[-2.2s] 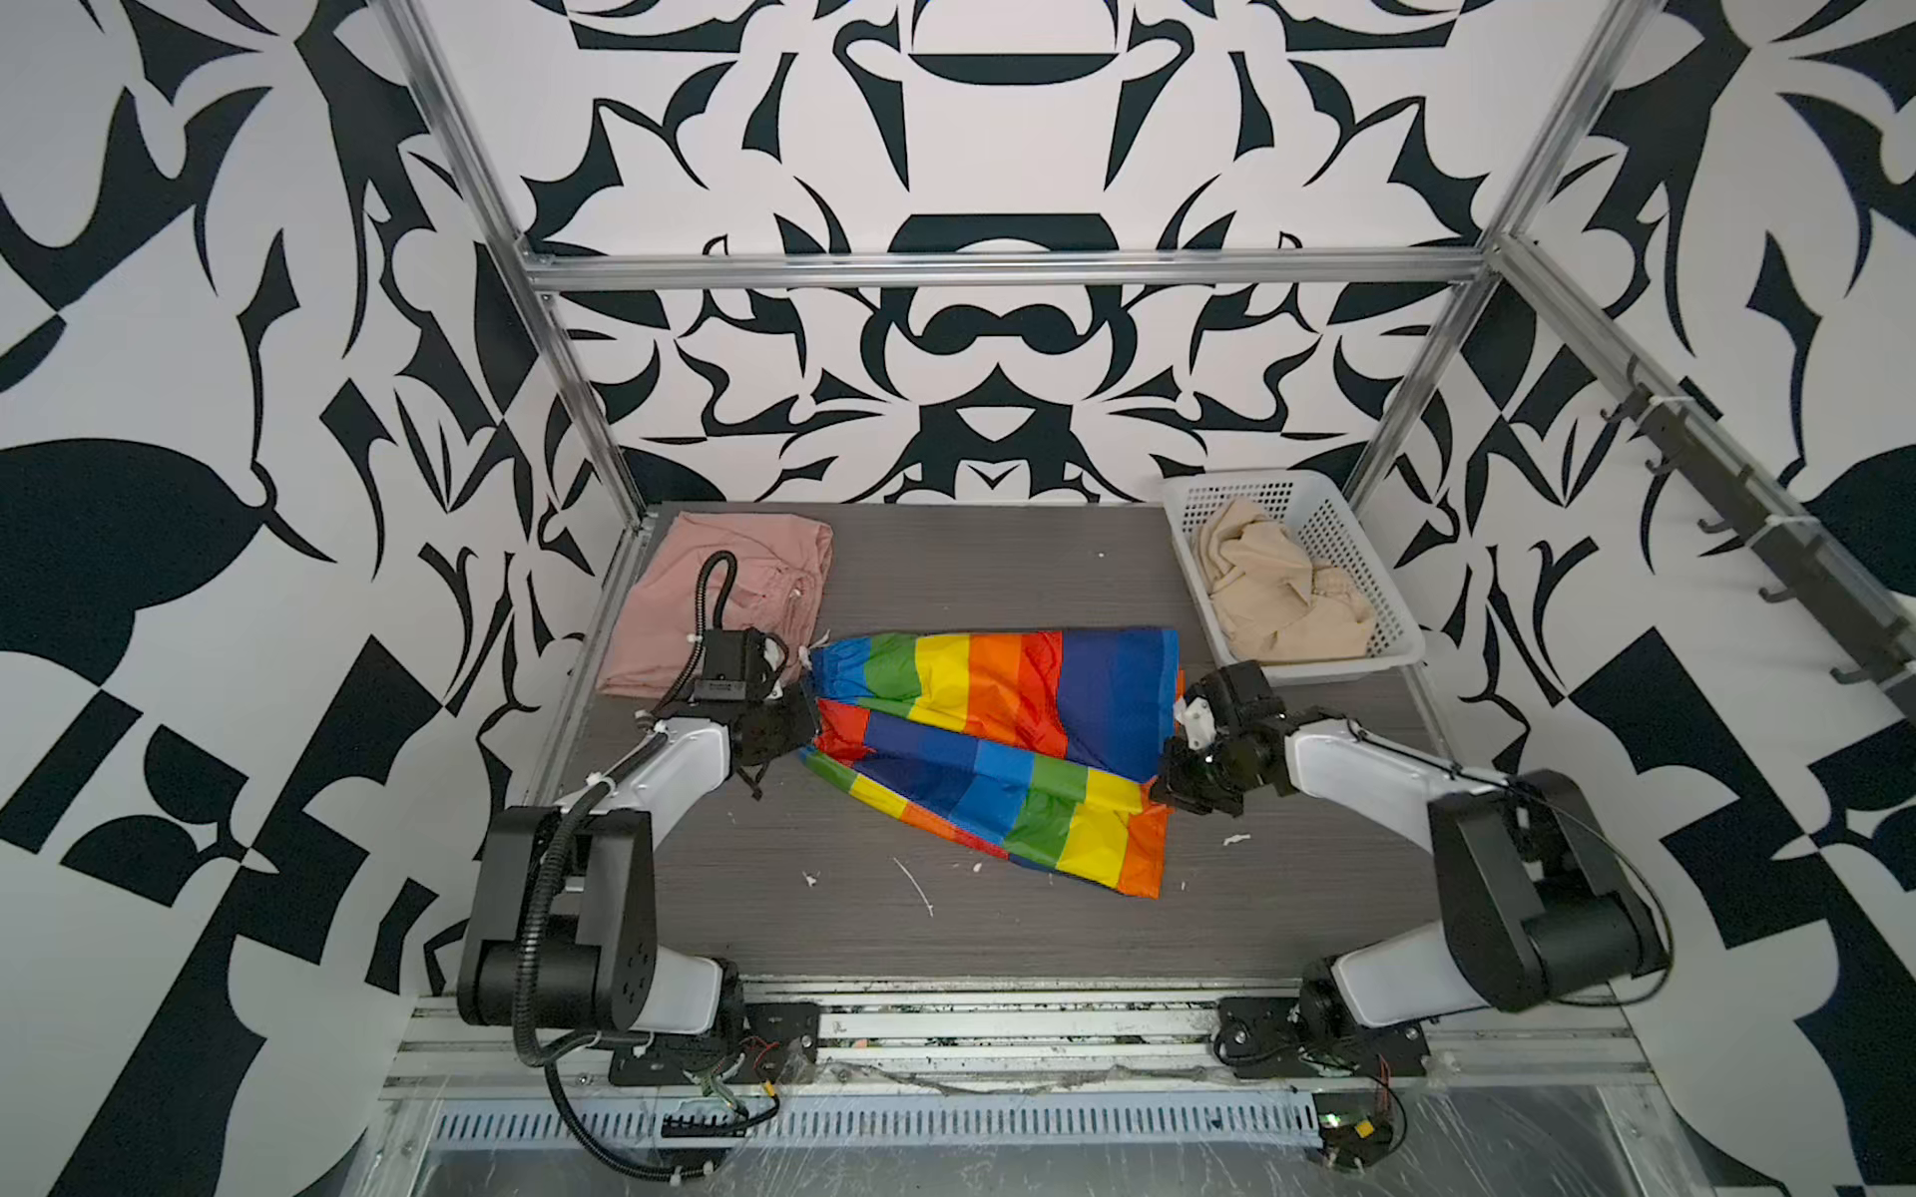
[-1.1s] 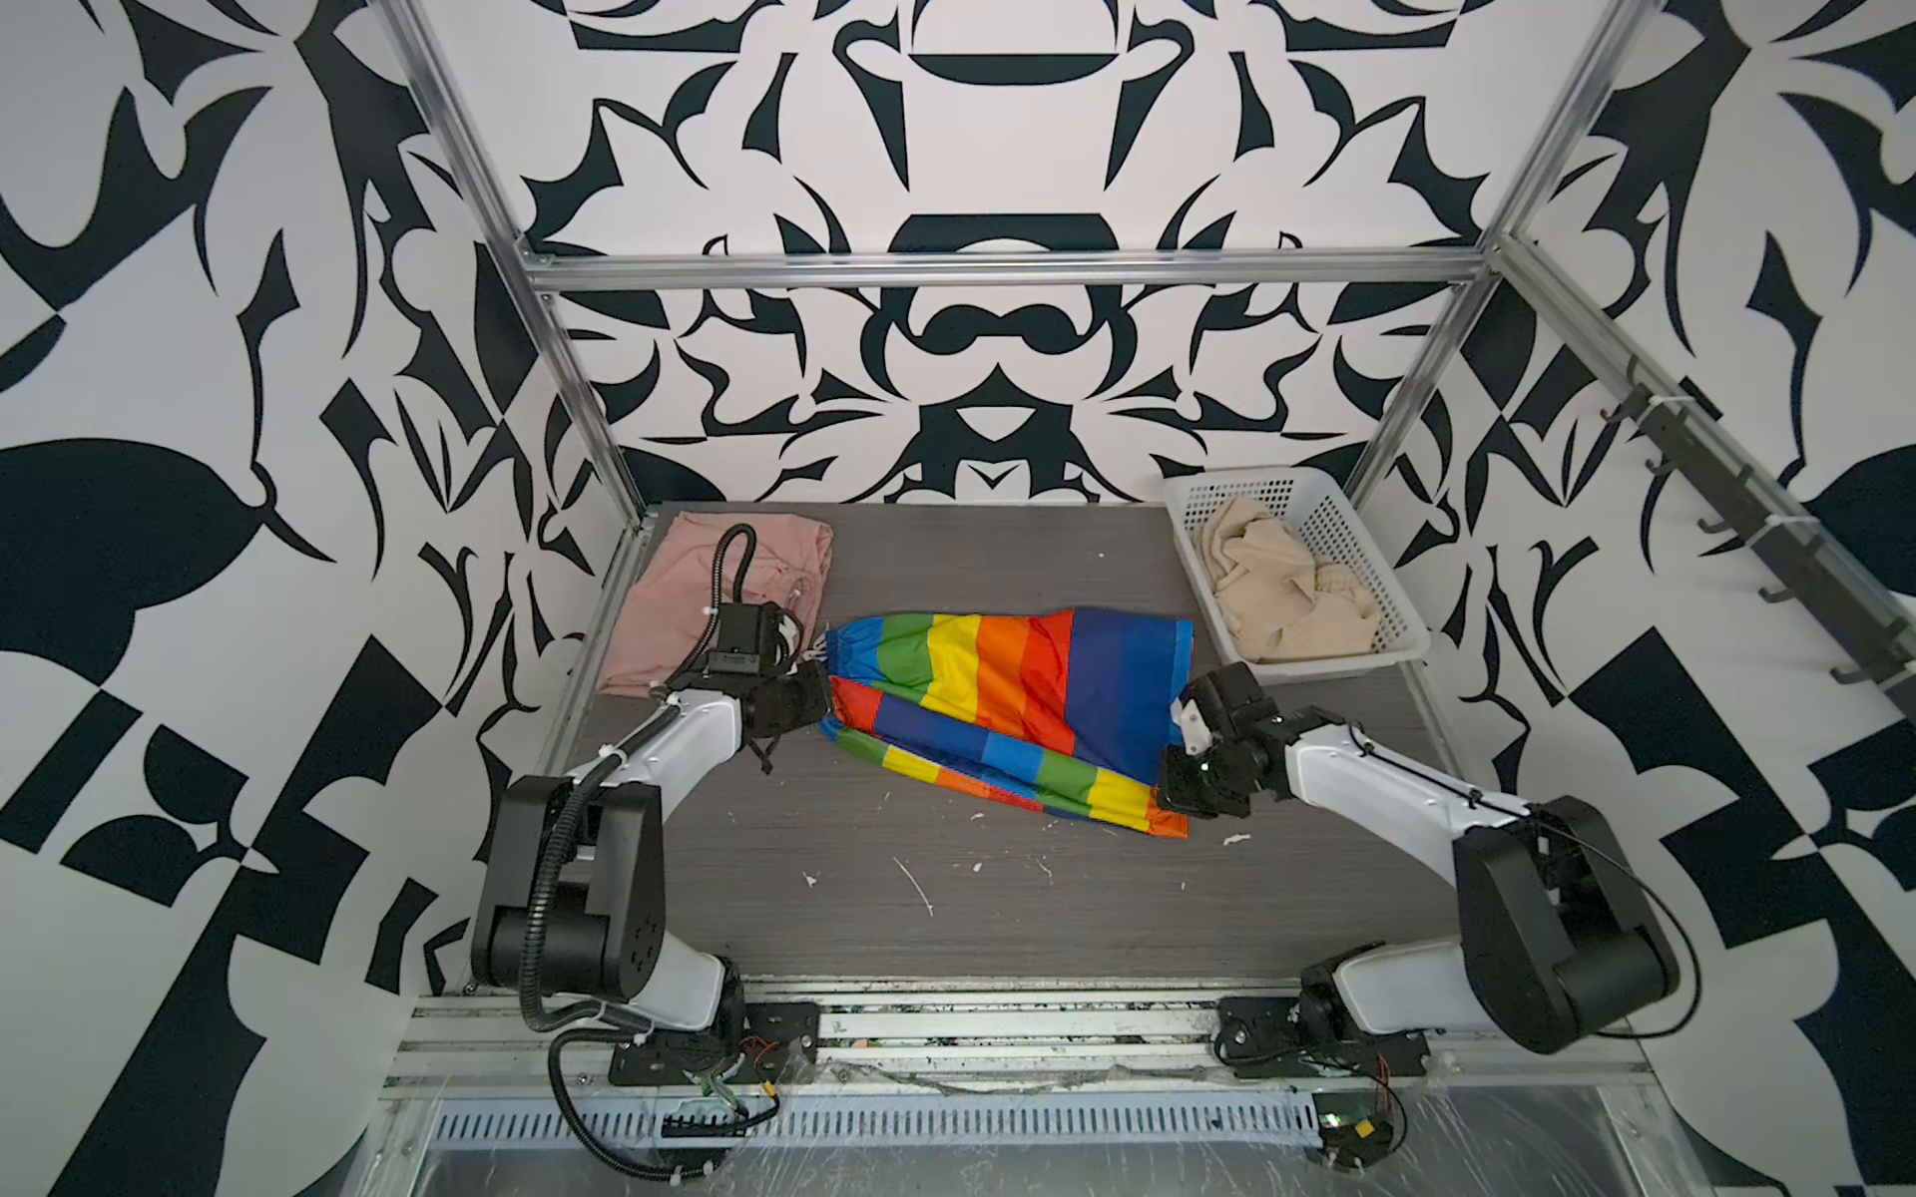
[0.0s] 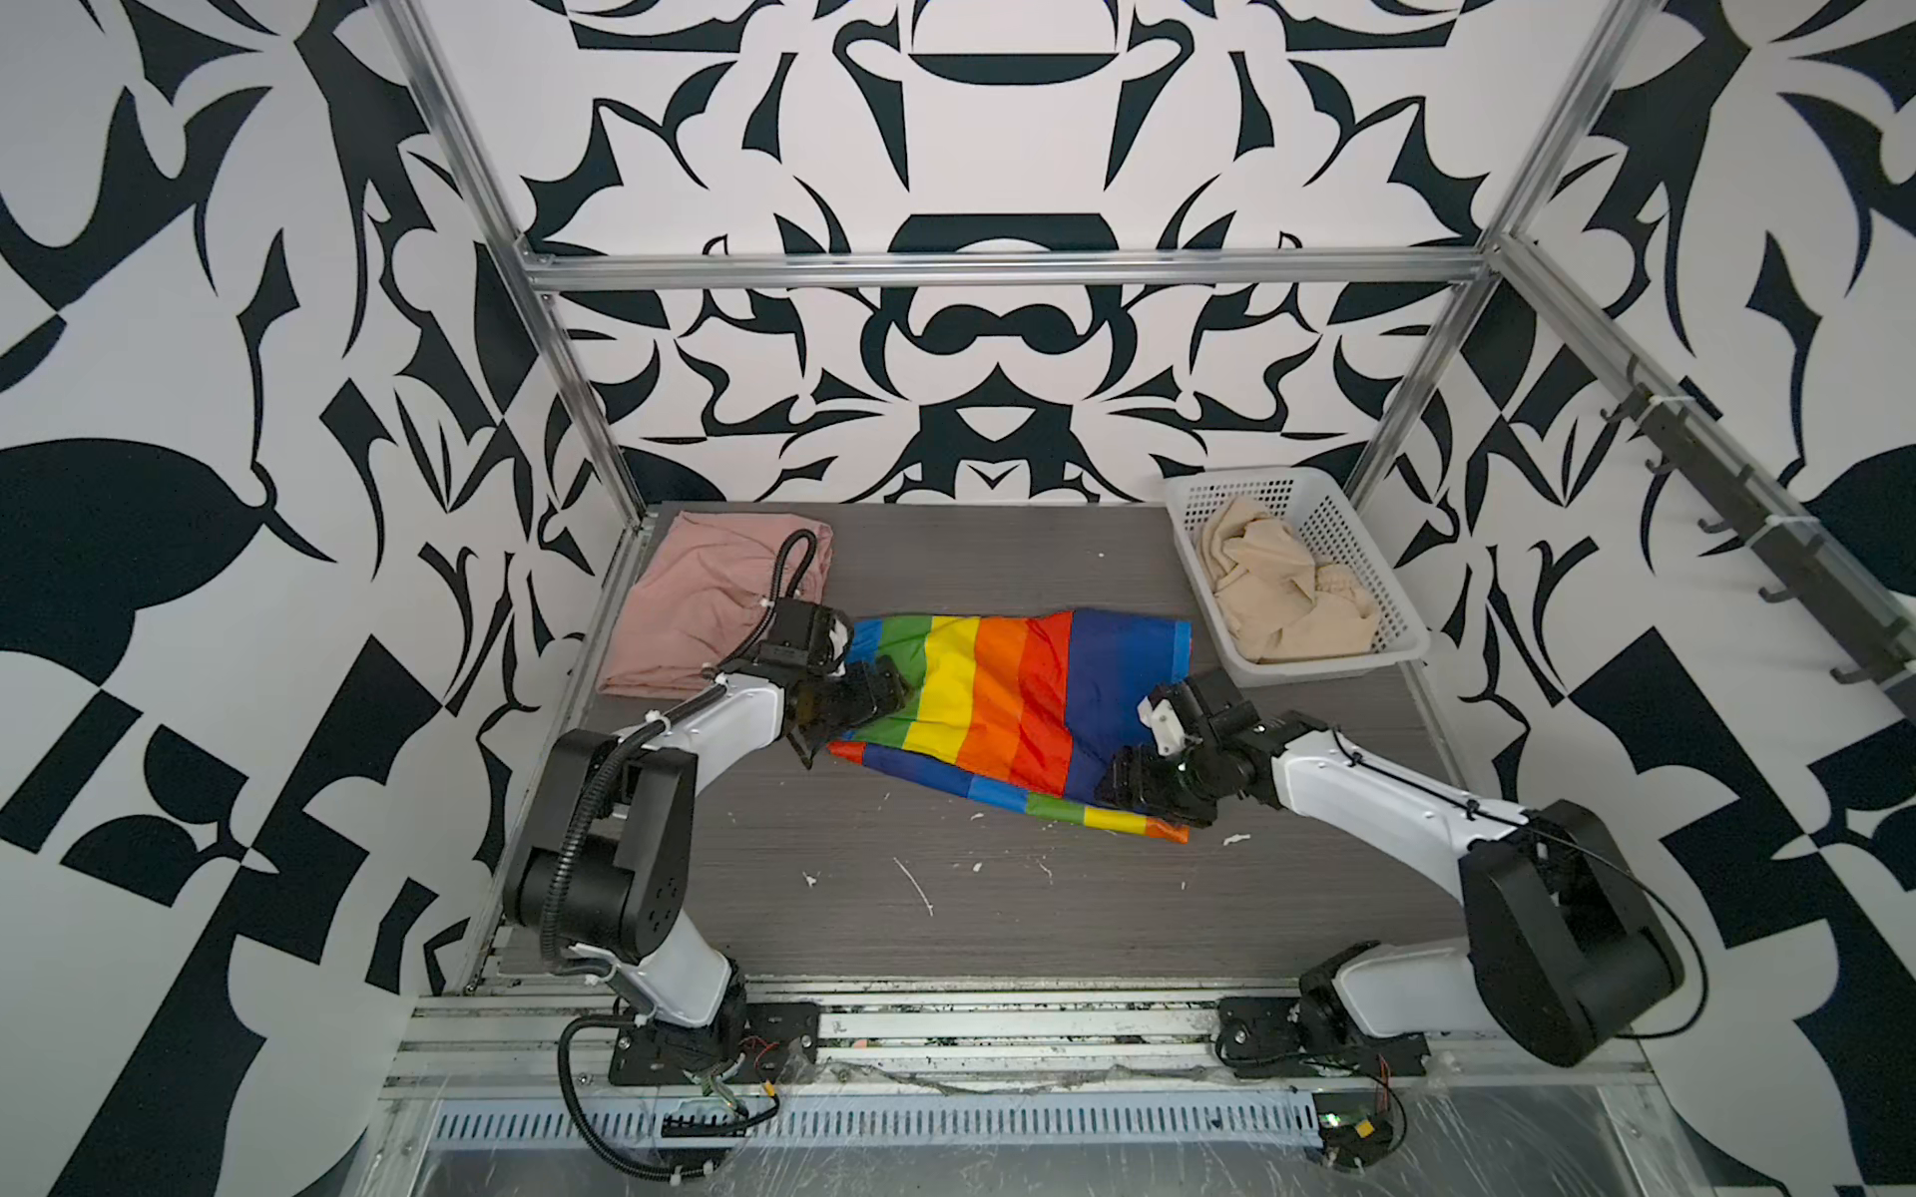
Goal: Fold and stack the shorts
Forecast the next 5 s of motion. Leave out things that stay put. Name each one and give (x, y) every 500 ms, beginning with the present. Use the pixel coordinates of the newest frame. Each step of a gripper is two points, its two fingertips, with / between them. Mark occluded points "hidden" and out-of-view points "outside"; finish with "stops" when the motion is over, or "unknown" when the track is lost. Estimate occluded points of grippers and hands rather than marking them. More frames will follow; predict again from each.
robot's left gripper: (851, 722)/(910, 692) (848, 662)/(908, 634) (878, 704)/(932, 674) (858, 699)/(925, 683) (795, 741)/(862, 721) (799, 746)/(858, 733) (829, 736)/(837, 736) (842, 651)/(849, 653) (845, 666)/(852, 669) (857, 690)/(864, 692) (868, 681)/(875, 683)
robot's right gripper: (1097, 794)/(1147, 808) (1079, 667)/(1142, 680) (1032, 632)/(1083, 650) (1060, 607)/(1114, 622) (1072, 694)/(1131, 703) (1079, 721)/(1138, 733) (1080, 716)/(1138, 730) (1081, 710)/(1140, 725) (963, 639)/(1004, 673) (948, 602)/(983, 643) (1000, 601)/(1039, 641)

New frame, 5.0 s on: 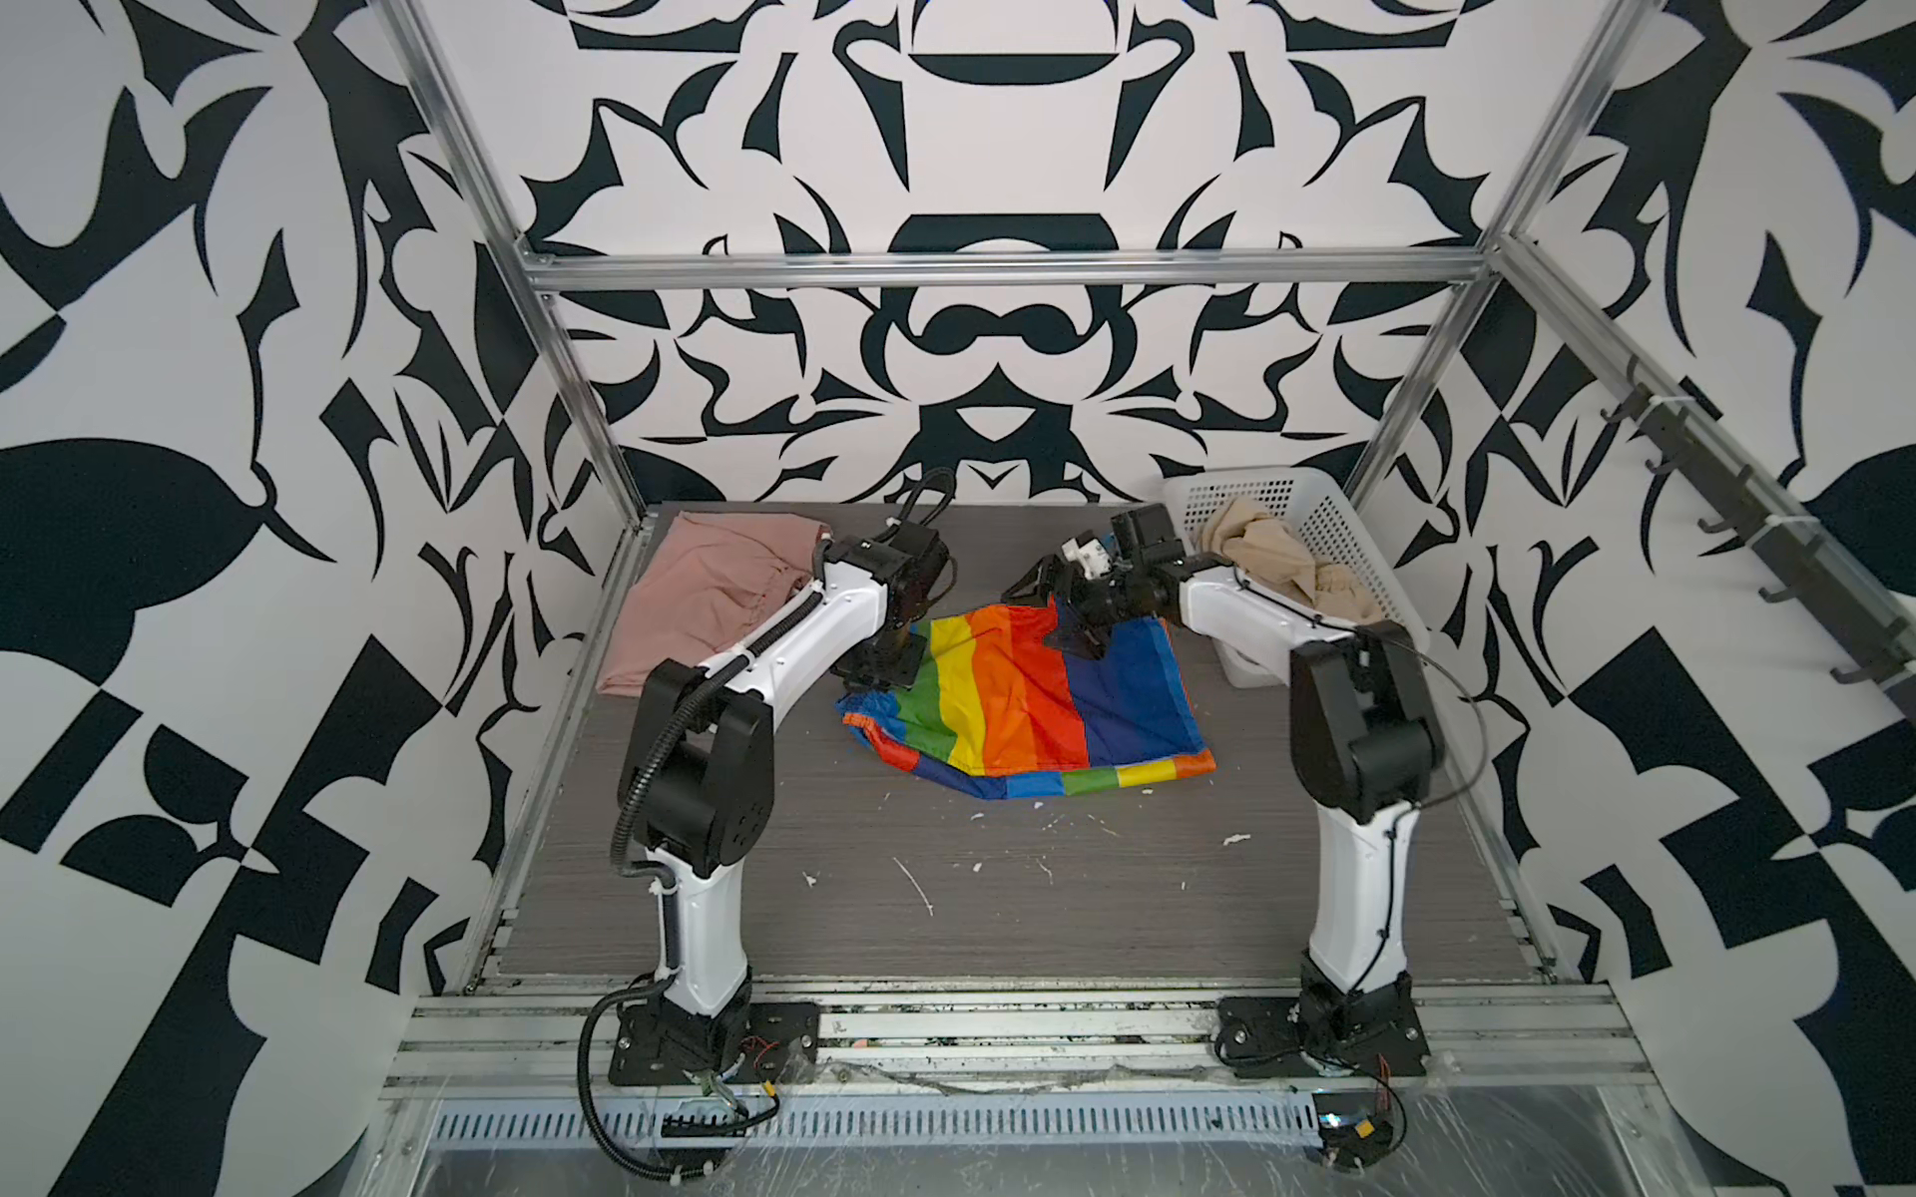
robot's left gripper: (868, 681)/(875, 683) (874, 662)/(881, 664) (839, 659)/(846, 662) (867, 605)/(873, 610) (972, 636)/(980, 639) (1043, 668)/(1052, 669) (1030, 639)/(1099, 641) (958, 666)/(1009, 633) (963, 732)/(1009, 693) (968, 679)/(1019, 647) (949, 688)/(1002, 657)
robot's right gripper: (1000, 601)/(1039, 641) (969, 738)/(1015, 771) (1050, 672)/(1106, 693) (1077, 732)/(1141, 745) (1056, 730)/(1118, 742) (1046, 725)/(1106, 738) (1078, 709)/(1140, 725) (1033, 646)/(1093, 663) (1037, 670)/(1090, 692) (1046, 642)/(1101, 663) (1020, 748)/(1075, 769)

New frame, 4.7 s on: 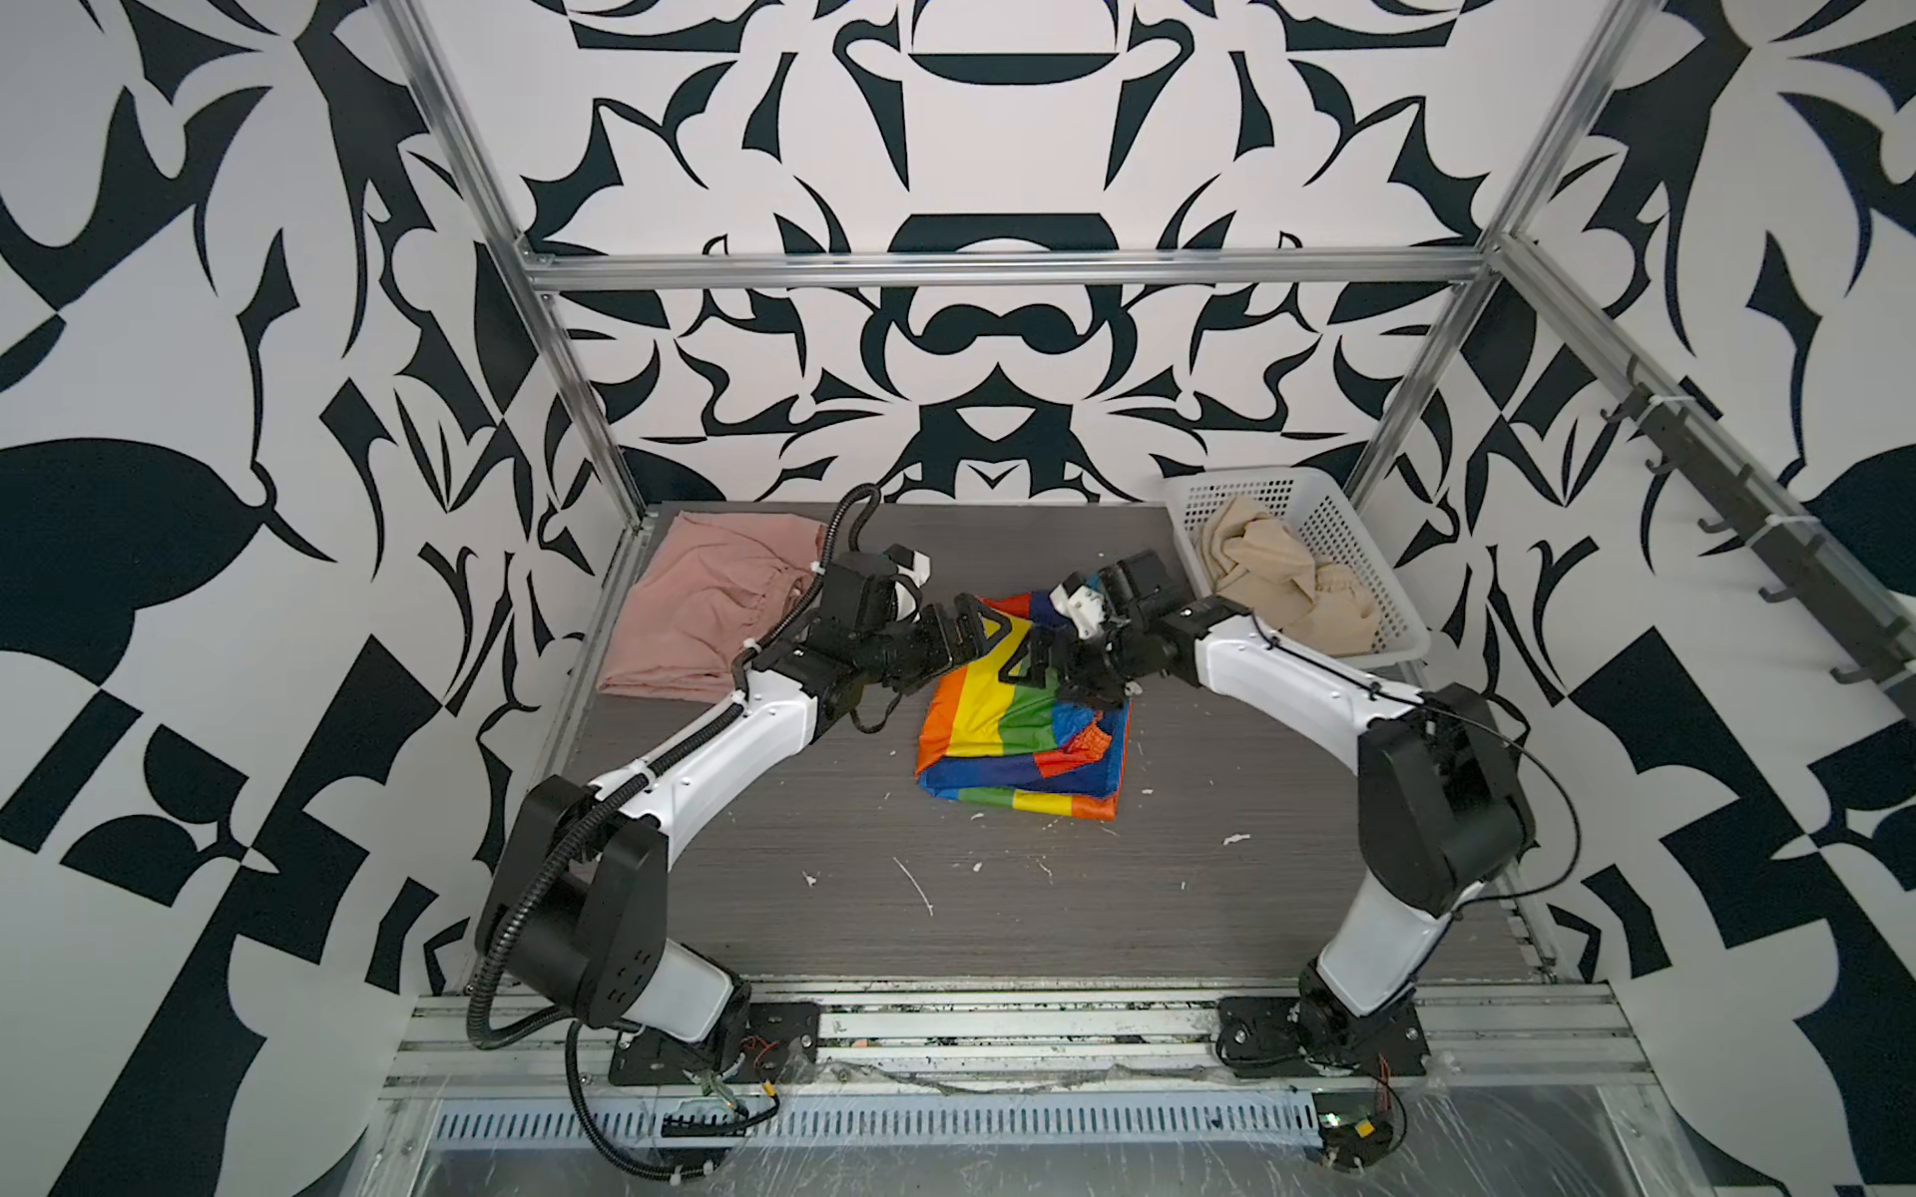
rainbow striped shorts: (1030, 706) (1036, 715) (1036, 715) (1036, 715) (1029, 710) (953, 671) (861, 622) (779, 581) (744, 572) (739, 577) (737, 588)
robot's left gripper: (957, 656)/(1009, 627) (938, 706)/(996, 678) (907, 646)/(971, 637) (944, 713)/(987, 704) (974, 713)/(977, 712) (843, 618)/(846, 619) (754, 562)/(757, 564) (726, 542)/(730, 544) (677, 545)/(681, 546) (662, 557)/(665, 558) (648, 582)/(658, 584)
robot's right gripper: (1004, 675)/(1058, 694) (1026, 750)/(1082, 770) (1075, 698)/(1134, 715) (1092, 710)/(1152, 729) (1097, 706)/(1157, 726) (1070, 645)/(1127, 663) (1018, 628)/(1074, 641) (1011, 631)/(1065, 645) (1002, 635)/(1056, 651) (991, 642)/(1045, 658) (993, 655)/(1049, 670)

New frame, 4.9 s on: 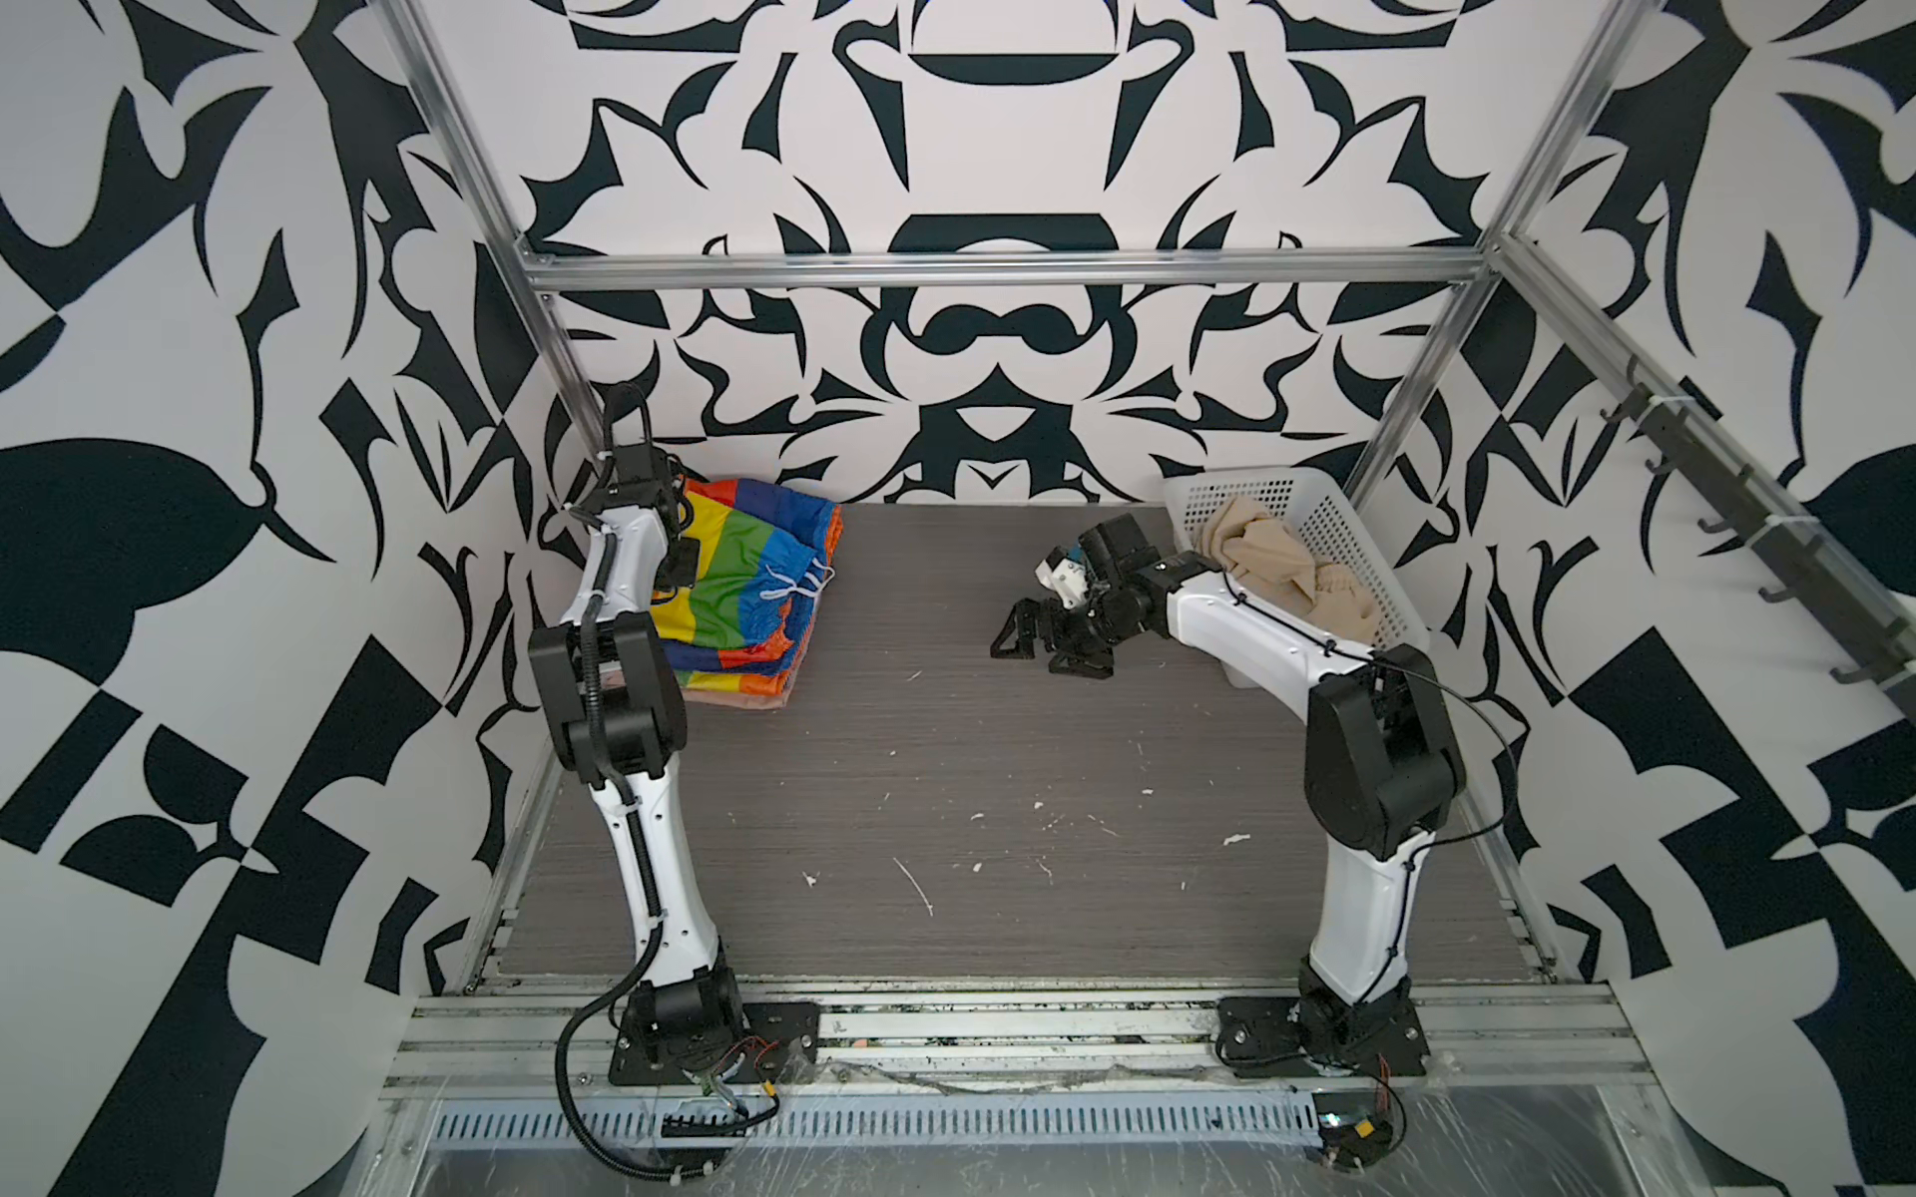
beige drawstring shorts: (1281, 590) (1281, 590) (1281, 590) (1281, 590) (1278, 554) (1166, 614) (983, 756) (946, 784) stops
robot's left gripper: (653, 578)/(656, 579) (626, 548)/(703, 548) (1006, 499)/(1069, 550) (1065, 564)/(1119, 619) (1050, 587)/(1107, 639) (898, 526)/(980, 552) (817, 609)/(896, 610) (864, 688)/(932, 676) (913, 675)/(972, 650) (951, 674)/(957, 671) (956, 641)/(958, 640)
robot's right gripper: (993, 653)/(1048, 669) (1038, 601)/(1096, 618) (1250, 542)/(1311, 582) (1262, 568)/(1319, 601) (1295, 541)/(1296, 542) (1102, 348)/(1103, 348) (1096, 598)/(1126, 611) (1085, 668)/(1132, 679) (1087, 698)/(1134, 709) (1123, 695)/(1170, 711) (1130, 678)/(1168, 697)

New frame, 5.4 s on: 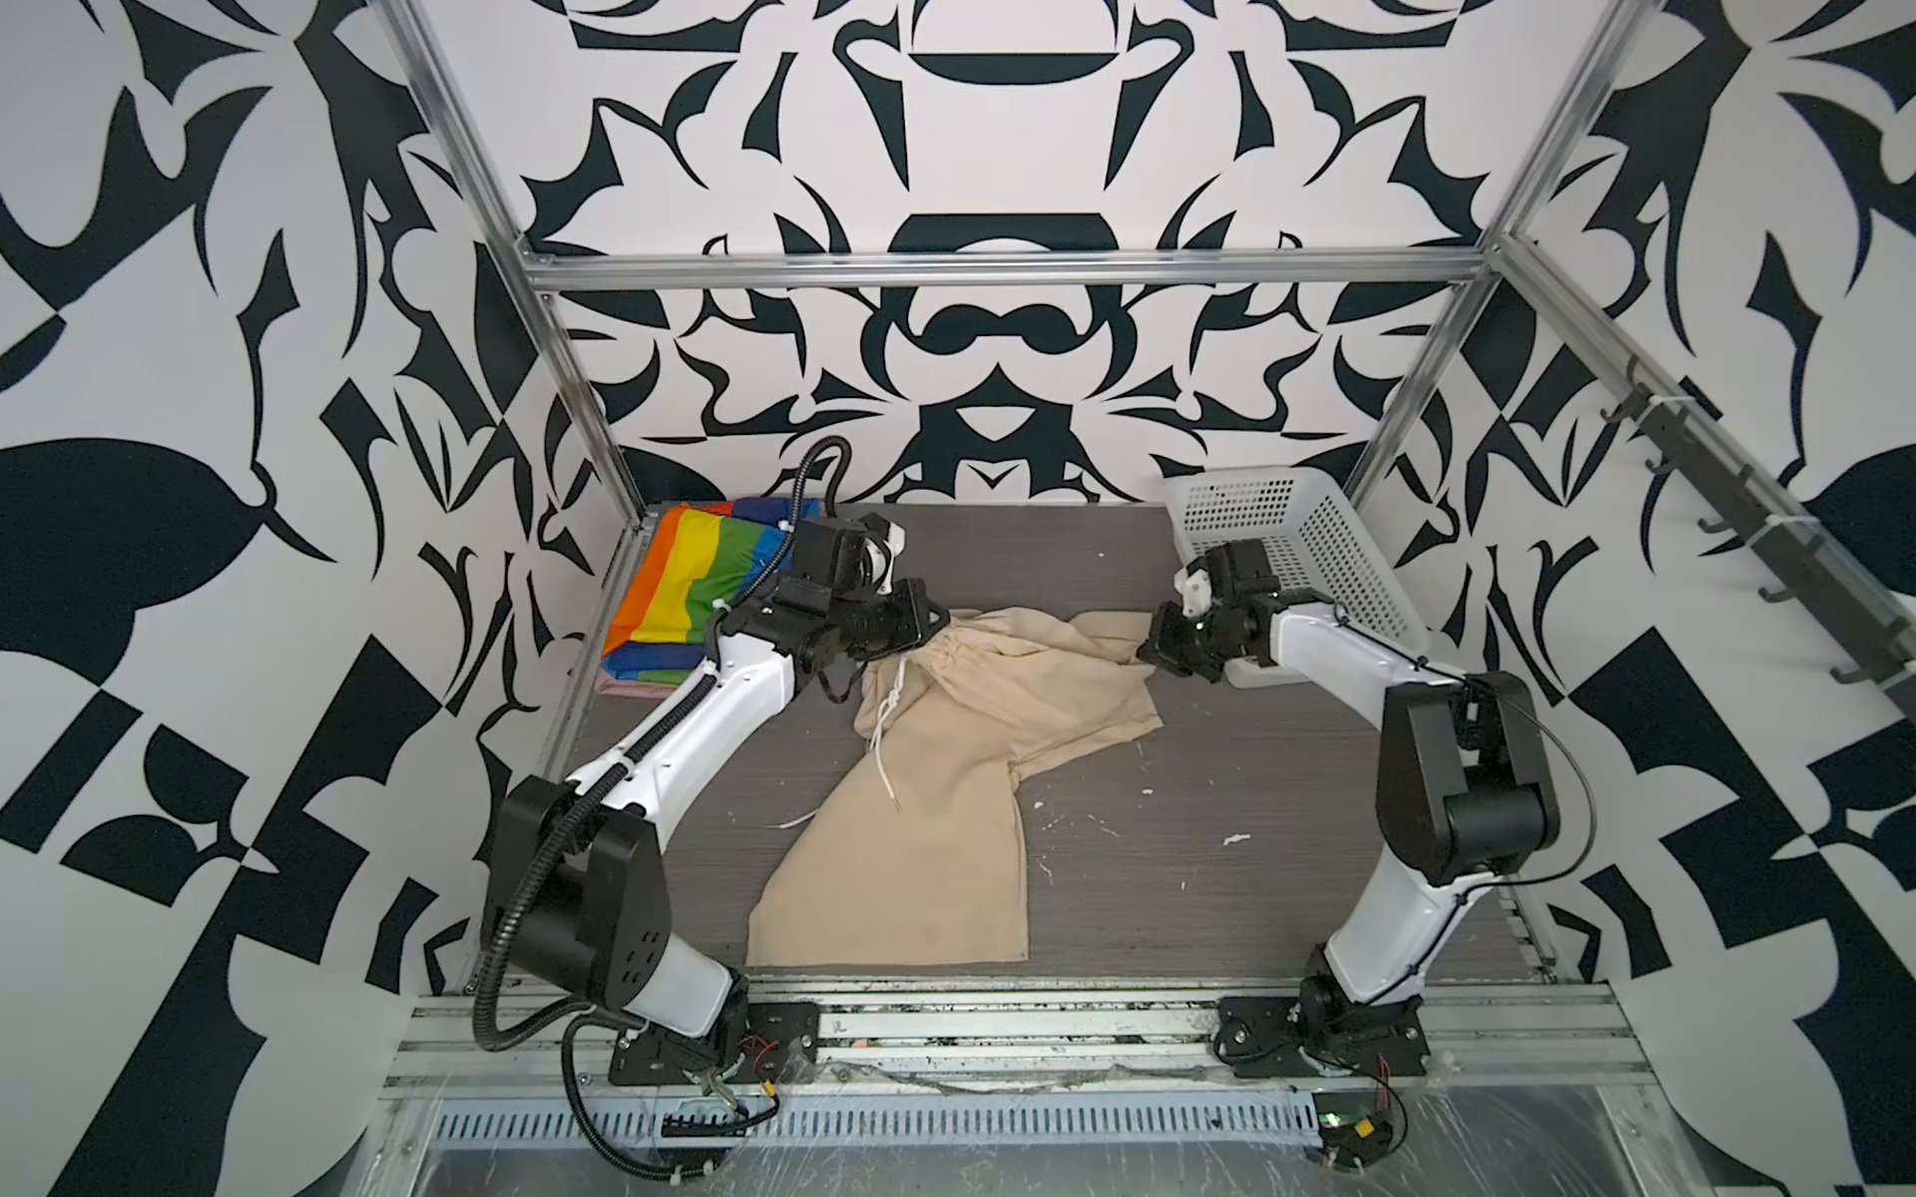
beige drawstring shorts: (943, 787) (1036, 619) (1036, 593) (967, 730) (955, 730) (955, 730) (955, 730) (952, 727) (931, 533) (988, 503) (1026, 621)
robot's left gripper: (945, 619)/(947, 618) (886, 438)/(889, 437) (822, 430)/(826, 429) (827, 599)/(829, 598) (783, 618)/(786, 616) (787, 620)/(790, 617) (792, 631)/(794, 629) (780, 606)/(783, 604) (772, 394)/(776, 394) (675, 343)/(679, 342) (844, 497)/(847, 495)
robot's right gripper: (1139, 653)/(1141, 654) (1255, 437)/(1256, 437) (1249, 372)/(1250, 372) (1077, 562)/(1078, 563) (1122, 594)/(1148, 603) (1055, 662)/(1093, 664) (1043, 642)/(1075, 638) (1077, 615)/(1079, 615) (1214, 448)/(1216, 449) (1391, 321)/(1393, 321) (1204, 436)/(1206, 436)

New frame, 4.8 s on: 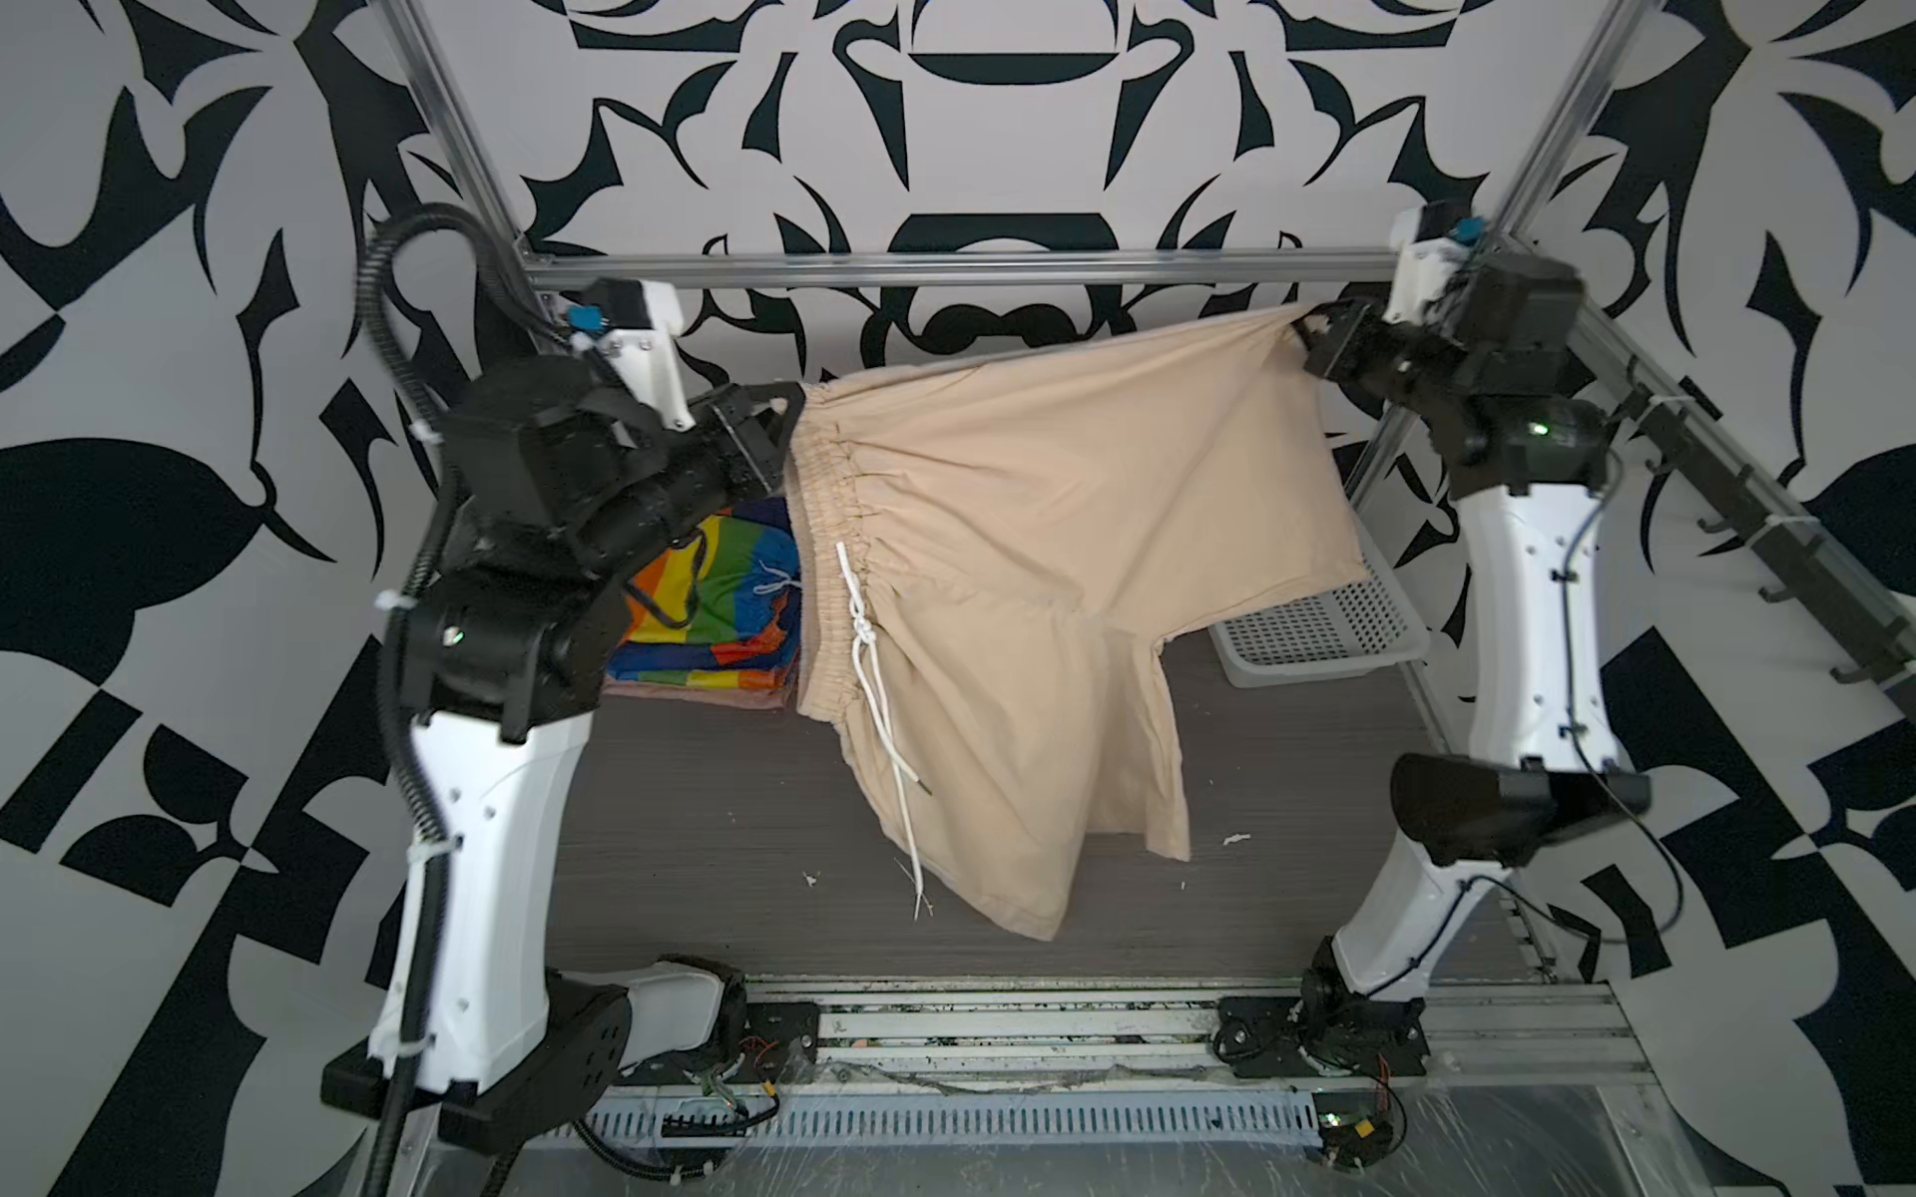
beige drawstring shorts: (1042, 581) (1003, 682) (973, 500) (976, 461) (1066, 619) (1017, 654) (997, 685) (1001, 731) stops
robot's left gripper: (794, 394)/(798, 393) (824, 573)/(827, 571) (796, 384)/(800, 384) (698, 306)/(702, 306) (853, 410)/(857, 408) (822, 527)/(824, 525) (803, 529)/(806, 527) (790, 645)/(792, 643) (813, 691)/(815, 689) (787, 655)/(789, 653) (792, 717)/(794, 715)
robot's right gripper: (1299, 314)/(1301, 314) (1162, 484)/(1164, 485) (1261, 366)/(1263, 367) (1428, 266)/(1429, 266) (1270, 354)/(1271, 354) (1173, 448)/(1175, 449) (1193, 498)/(1194, 499) (1149, 825)/(1151, 826) (1156, 754)/(1158, 754) (1189, 711)/(1191, 711) (1177, 816)/(1179, 816)

